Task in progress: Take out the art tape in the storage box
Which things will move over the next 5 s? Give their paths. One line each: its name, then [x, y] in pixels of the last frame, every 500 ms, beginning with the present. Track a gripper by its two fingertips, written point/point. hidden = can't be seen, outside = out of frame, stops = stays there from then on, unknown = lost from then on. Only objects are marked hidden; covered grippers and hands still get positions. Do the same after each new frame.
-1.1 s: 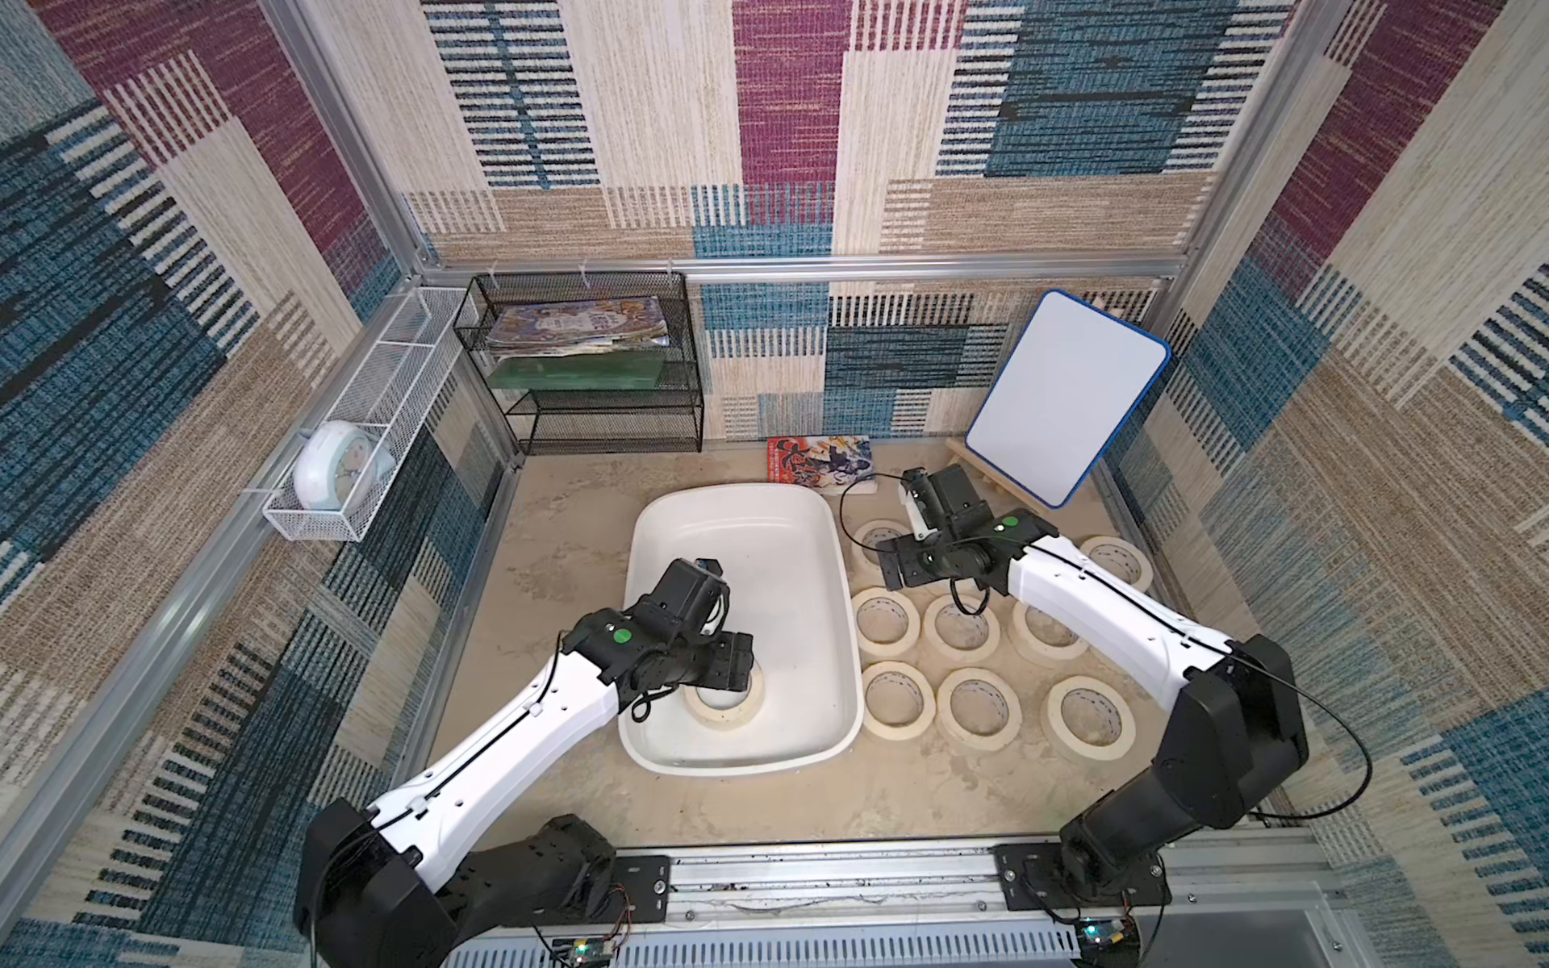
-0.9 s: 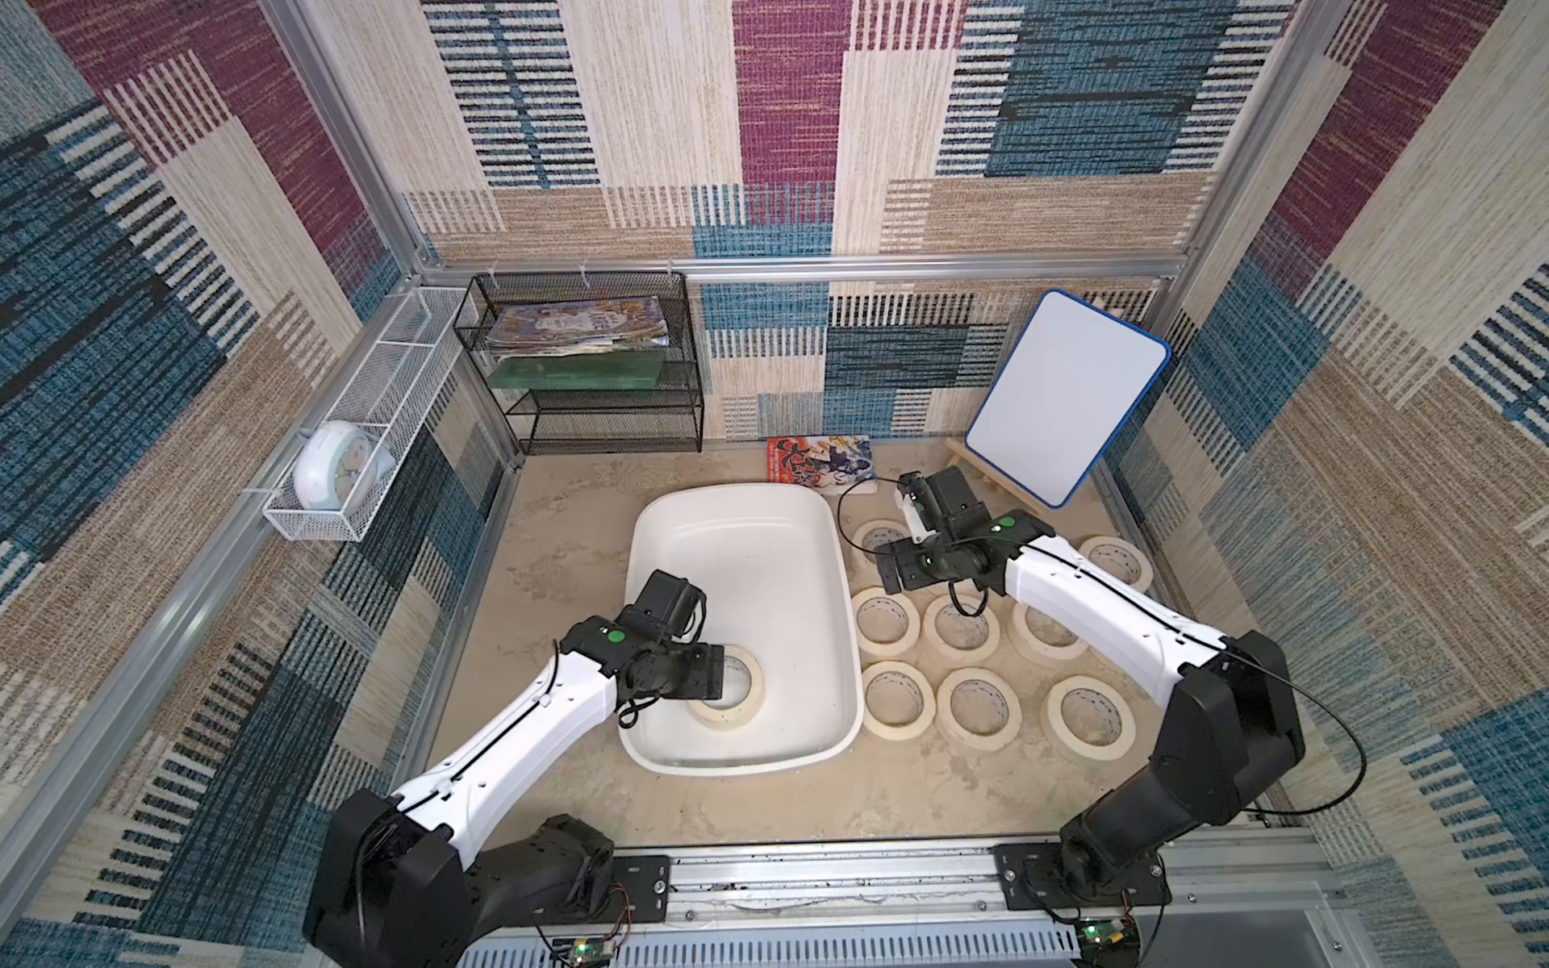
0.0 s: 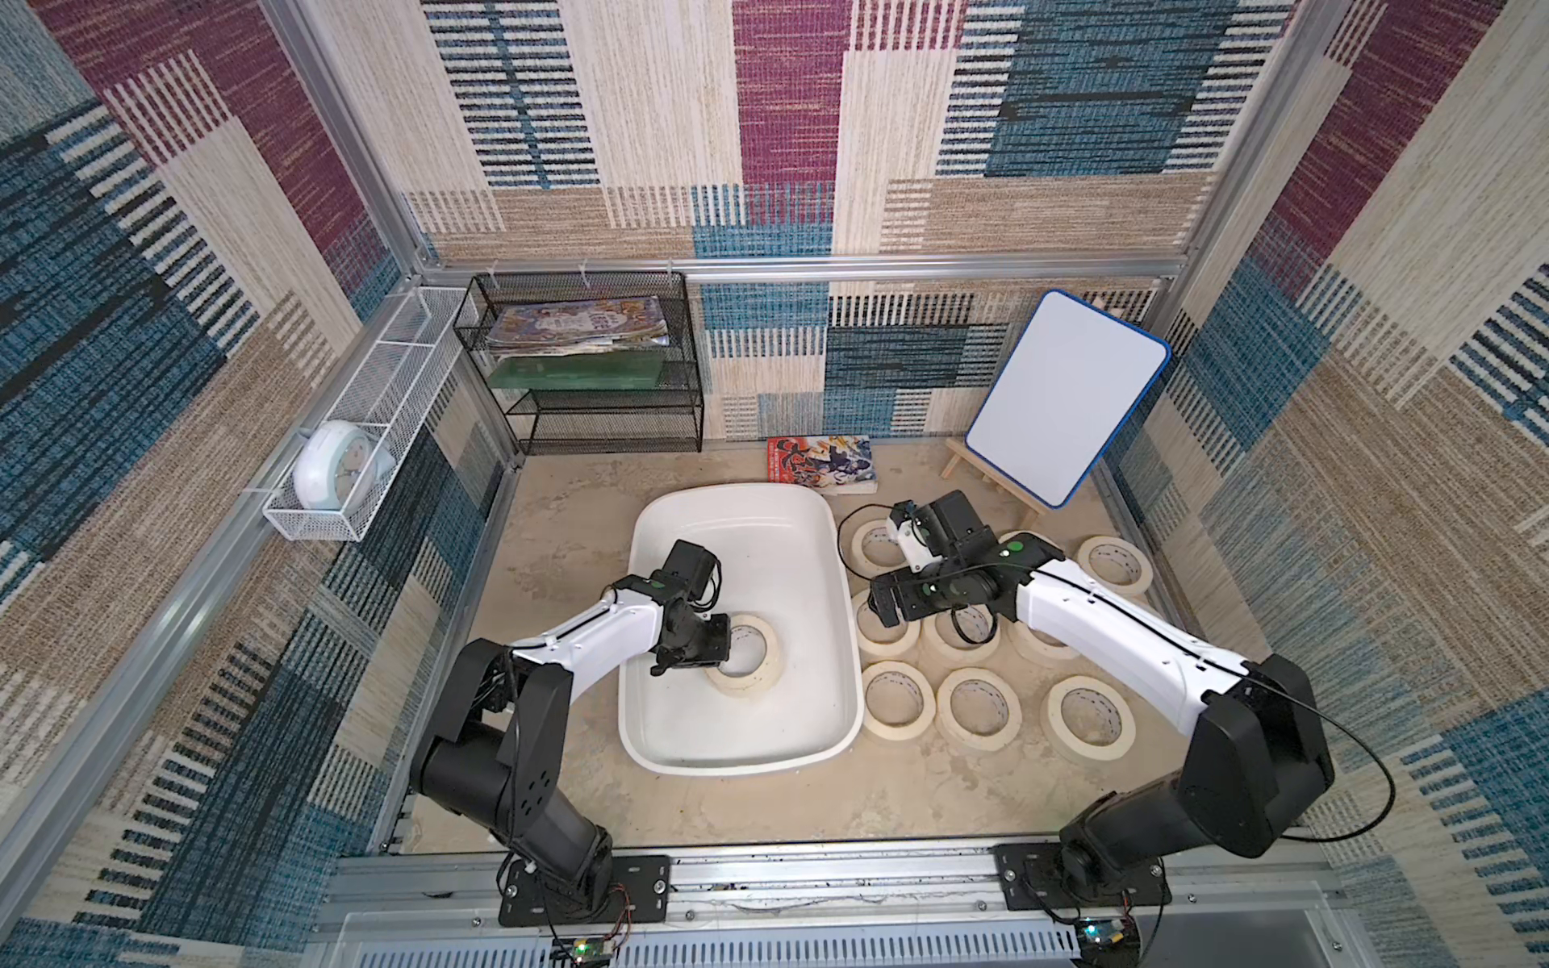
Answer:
beige masking tape roll: [743, 653] [774, 605] [770, 615] [773, 619] [786, 612] [878, 608] [1020, 619] [1156, 658] [1187, 710] [1176, 712] [1169, 704]
robot's left gripper: [713, 657]/[723, 657] [746, 601]/[758, 602] [738, 611]/[751, 612] [739, 614]/[752, 615] [726, 602]/[784, 607] [700, 581]/[763, 588] [706, 570]/[767, 579] stops
robot's right gripper: [870, 605]/[926, 587] [807, 616]/[859, 589] [800, 602]/[812, 596] [786, 602]/[805, 594] [795, 596]/[809, 590] [884, 603]/[899, 600] [1068, 626]/[1085, 634] [1183, 671]/[1194, 687] [1206, 756]/[1212, 775] [1195, 729]/[1204, 746] [1174, 659]/[1217, 724]

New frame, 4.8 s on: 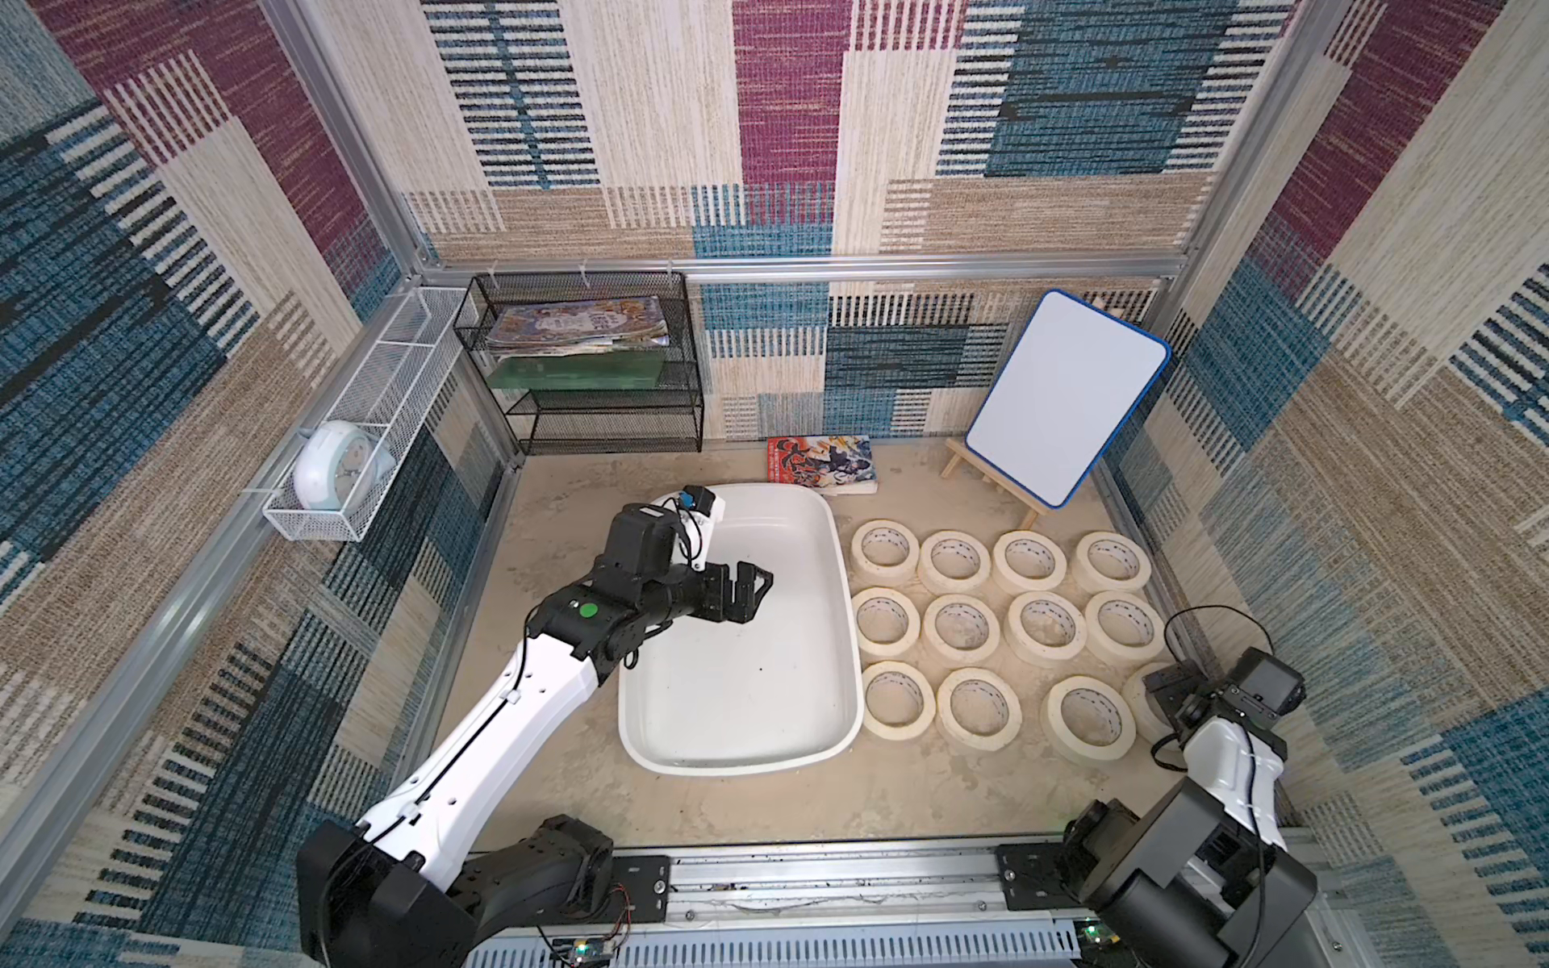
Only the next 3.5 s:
robot's left gripper: [714, 569]/[771, 579] [659, 554]/[723, 561] [582, 583]/[649, 576] [574, 586]/[637, 580] [584, 575]/[644, 570] [594, 566]/[653, 565] stops
robot's right gripper: [1168, 682]/[1208, 749] [1128, 582]/[1184, 629] [1046, 554]/[1106, 571] [999, 557]/[1057, 558] [998, 579]/[1059, 577] stops

